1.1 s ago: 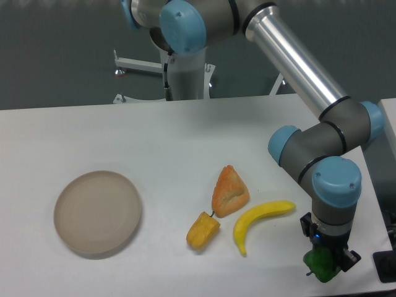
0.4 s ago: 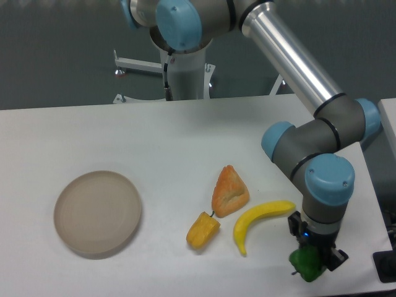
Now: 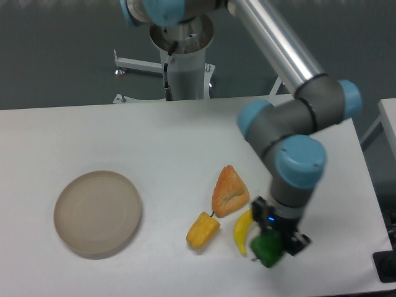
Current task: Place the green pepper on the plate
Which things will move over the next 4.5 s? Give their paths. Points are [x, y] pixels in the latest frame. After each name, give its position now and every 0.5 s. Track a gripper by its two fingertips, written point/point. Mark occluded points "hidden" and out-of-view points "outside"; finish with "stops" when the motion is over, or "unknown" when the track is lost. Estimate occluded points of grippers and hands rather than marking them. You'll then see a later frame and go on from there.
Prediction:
green pepper: [268, 248] [175, 218] [110, 207] [94, 206] stops
gripper: [281, 249]/[271, 239] [188, 216]/[177, 208] [117, 204]/[106, 197] [98, 205]/[87, 199] [98, 209]/[87, 203] [99, 209]/[87, 203] [100, 210]/[87, 203] [102, 211]/[85, 201] [107, 212]/[79, 197] [129, 213]/[99, 195]

